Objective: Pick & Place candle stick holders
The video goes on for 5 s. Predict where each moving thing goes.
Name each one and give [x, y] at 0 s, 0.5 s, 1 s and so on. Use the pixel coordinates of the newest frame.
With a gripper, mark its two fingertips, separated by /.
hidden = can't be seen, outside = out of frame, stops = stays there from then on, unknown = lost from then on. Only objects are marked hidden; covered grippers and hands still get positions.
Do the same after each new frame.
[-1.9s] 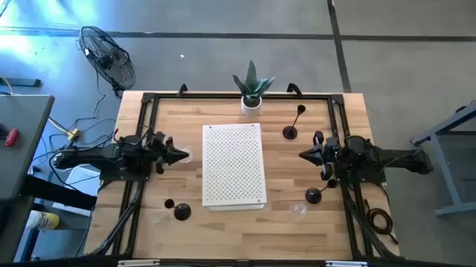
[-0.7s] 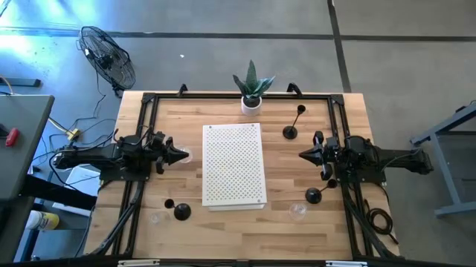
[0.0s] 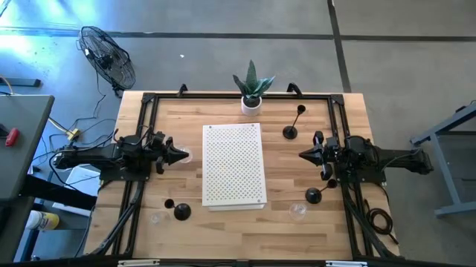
robot's left gripper: [188, 155]/[188, 156] [188, 155]/[188, 156] [188, 154]/[188, 154] [188, 154]/[188, 154] [188, 153]/[188, 153] [187, 150]/[187, 151] [177, 134]/[172, 140] [145, 102]/[143, 116] [149, 103]/[153, 118] [166, 131]/[169, 144] [172, 141]/[177, 152]

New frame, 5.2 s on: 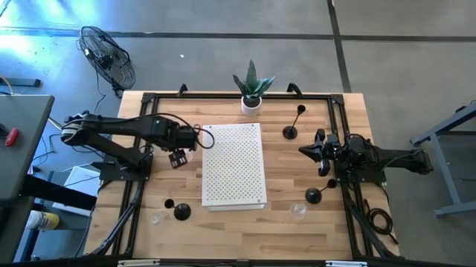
robot's left gripper: [174, 140]/[179, 152] [170, 142]/[177, 152] [170, 137]/[178, 146] [173, 136]/[182, 144] [176, 145]/[184, 152] [180, 143]/[188, 150] [181, 144]/[189, 152] [182, 141]/[190, 149] stops

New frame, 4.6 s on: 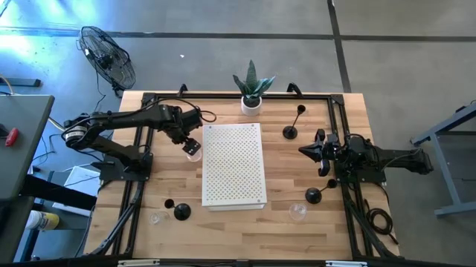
clear glass candle holder: [193, 153] [193, 155] [192, 157] [191, 157] [181, 154] [185, 130] [206, 128] [213, 130] [215, 133] stops
robot's left gripper: [182, 140]/[190, 148] [182, 140]/[190, 147] [181, 145]/[190, 152] [185, 152]/[186, 153] [177, 149]/[178, 150] [176, 125]/[177, 125] [200, 121]/[201, 122] [209, 124]/[209, 125] [212, 127]/[212, 127] stops

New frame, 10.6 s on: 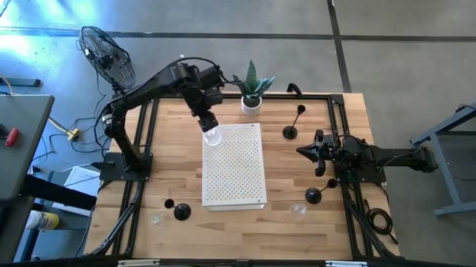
robot's left gripper: [208, 121]/[211, 127] [209, 109]/[212, 115] [196, 117]/[197, 123] [170, 140]/[166, 147] [150, 152]/[148, 159] [159, 171]/[156, 177] [164, 172]/[161, 178] [168, 177]/[163, 183] [165, 196]/[160, 202] [167, 199]/[162, 206] [173, 195]/[170, 201]

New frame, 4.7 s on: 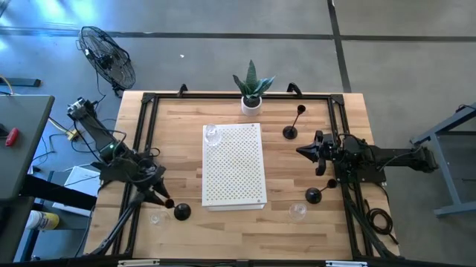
black metal candlestick holder: [178, 210] [178, 210] [178, 210] [180, 211] [179, 219] [176, 216] [171, 191] [174, 169] [189, 155] [209, 147] [229, 143]
robot's left gripper: [169, 199]/[165, 205] [170, 200]/[167, 206] [175, 202]/[171, 208] [181, 208]/[177, 215] [184, 207]/[183, 211] [183, 209]/[183, 209] [171, 178]/[171, 178] [174, 159]/[174, 159] [189, 144]/[189, 144] [209, 137]/[209, 137] [230, 132]/[230, 132]
robot's right gripper: [296, 150]/[296, 150] [296, 150]/[296, 150] [296, 151]/[296, 151] [296, 151]/[296, 151] [296, 152]/[296, 152] [296, 151]/[296, 151] [304, 155]/[304, 155] [316, 139]/[315, 139] [317, 127]/[315, 121] [307, 135]/[307, 125] [280, 123]/[282, 114]

